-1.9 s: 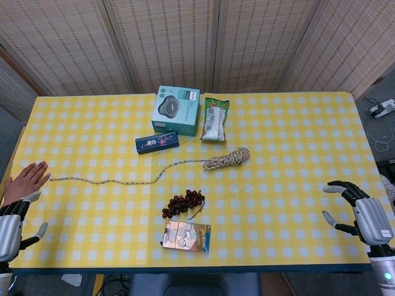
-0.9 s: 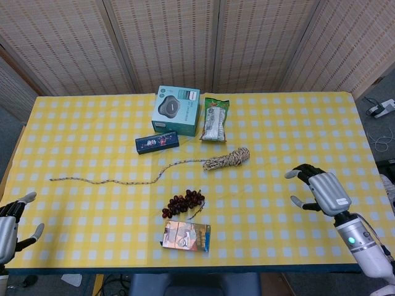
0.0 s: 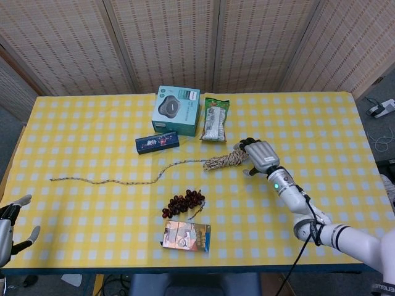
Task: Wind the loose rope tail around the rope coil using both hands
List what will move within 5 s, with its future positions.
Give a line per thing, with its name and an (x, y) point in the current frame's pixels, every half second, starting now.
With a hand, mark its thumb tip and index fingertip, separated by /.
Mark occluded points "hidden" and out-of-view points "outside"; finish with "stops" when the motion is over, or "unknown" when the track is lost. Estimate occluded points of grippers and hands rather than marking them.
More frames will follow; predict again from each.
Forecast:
beige braided rope coil: (217, 162) (217, 162) (217, 161) (221, 163) (225, 161) (229, 160) (230, 163) stops
left robot hand: (39, 227)/(31, 196) (36, 229)/(28, 199) (36, 231)/(29, 200) (38, 230)/(31, 200) (40, 222)/(33, 192) (63, 201)/(63, 175) (93, 184)/(95, 167) (102, 183)/(105, 170) (104, 186)/(106, 173) (107, 187)/(110, 175) (109, 185)/(111, 176)
right robot hand: (244, 171)/(235, 148) (234, 170)/(224, 148) (230, 169)/(223, 152) (234, 169)/(228, 154) (240, 166)/(234, 152) (245, 166)/(240, 152) (246, 169)/(241, 155) stops

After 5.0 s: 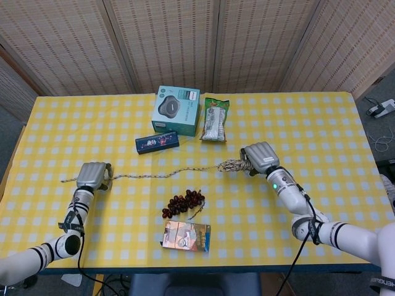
beige braided rope coil: (231, 166) (233, 166) (232, 164) (225, 157) (211, 155) (188, 158) (172, 164) (161, 164) (155, 166) (155, 174) (167, 171)
left robot hand: (109, 185)/(111, 176) (109, 184)/(111, 177) (108, 181)/(110, 174) (104, 170)/(104, 165) (111, 160)/(111, 155) (132, 152)/(133, 148) (153, 146)/(154, 141) (162, 126)/(163, 120) (169, 107)/(169, 101) (152, 93)/(151, 88) (130, 95)/(129, 91)
right robot hand: (246, 171)/(241, 157) (247, 172)/(243, 158) (246, 170)/(243, 156) (239, 164)/(237, 149) (223, 162)/(222, 147) (200, 164)/(197, 149) (182, 169)/(177, 152) (169, 172)/(166, 154) (160, 175)/(157, 157) (160, 183)/(157, 165) (171, 179)/(169, 161)

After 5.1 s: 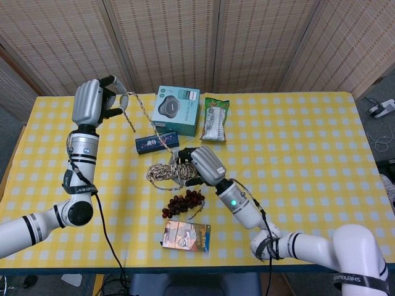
beige braided rope coil: (170, 170) (186, 150) (192, 134) (199, 125) (187, 127) (173, 135) (162, 142) (153, 152) (153, 166) (160, 166) (167, 160)
left robot hand: (125, 97)/(125, 92) (115, 112)/(115, 108) (113, 128)/(113, 124) (112, 138)/(112, 134) (129, 144)/(130, 140) (147, 144)/(148, 139) (162, 137)/(163, 131) (171, 131)/(171, 125) (155, 128)/(156, 123) (138, 127)/(138, 123) (127, 133)/(128, 129)
right robot hand: (173, 178)/(172, 160) (188, 161)/(189, 141) (193, 146)/(195, 126) (202, 141)/(207, 115) (191, 141)/(194, 118) (175, 146)/(176, 125) (164, 152)/(164, 132) (155, 162)/(155, 143) (157, 175)/(155, 155) (163, 176)/(161, 154) (169, 170)/(167, 149)

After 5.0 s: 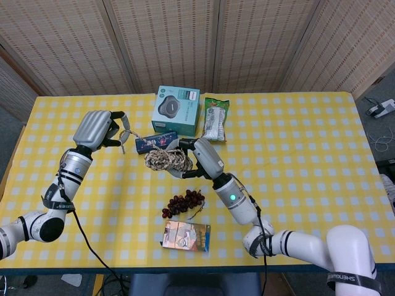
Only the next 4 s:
beige braided rope coil: (167, 160) (167, 150) (169, 147) (173, 141) (175, 138) (177, 137) (184, 137) (198, 139) (211, 141)
left robot hand: (127, 133)/(128, 129) (120, 139)/(120, 136) (114, 142)/(115, 138) (112, 146)/(112, 142) (112, 147)/(112, 143) (116, 149)/(116, 146) (114, 154)/(116, 125) (85, 157)/(82, 123) (58, 162)/(51, 129)
right robot hand: (169, 170)/(167, 149) (170, 160)/(171, 139) (173, 158)/(173, 136) (177, 152)/(178, 131) (179, 149)/(180, 129) (180, 148)/(181, 128) (185, 146)/(185, 127) (199, 148)/(200, 128) (213, 150)/(214, 129)

